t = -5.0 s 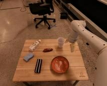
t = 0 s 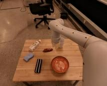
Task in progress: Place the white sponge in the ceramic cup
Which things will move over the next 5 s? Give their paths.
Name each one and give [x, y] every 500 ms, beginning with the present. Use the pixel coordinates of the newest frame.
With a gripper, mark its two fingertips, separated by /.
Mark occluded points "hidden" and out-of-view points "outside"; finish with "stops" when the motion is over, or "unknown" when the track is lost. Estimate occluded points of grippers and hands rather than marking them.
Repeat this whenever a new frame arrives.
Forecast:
robot's right gripper: [56, 50]/[51, 46] [53, 50]/[49, 47] [51, 50]/[46, 47] [47, 51]/[42, 49] [47, 51]/[42, 49] [45, 51]/[39, 49] [43, 52]/[38, 50] [43, 52]/[38, 50] [42, 52]/[36, 51] [41, 53]/[36, 52] [42, 53]/[36, 52]

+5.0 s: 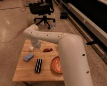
robot's right gripper: [42, 53]/[36, 52] [43, 54]/[37, 53] [41, 53]/[35, 53] [42, 54]/[36, 54] [40, 54]/[34, 53] [41, 54]/[35, 54] [39, 54]/[34, 54] [40, 54]/[34, 54] [39, 54]/[33, 54] [39, 56]/[33, 56] [39, 56]/[33, 56]

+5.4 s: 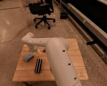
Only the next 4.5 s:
robot's right gripper: [39, 54]/[30, 55] [37, 52]/[27, 52] [36, 54]/[26, 53] [35, 56]/[26, 56] [33, 57]/[27, 57] stops

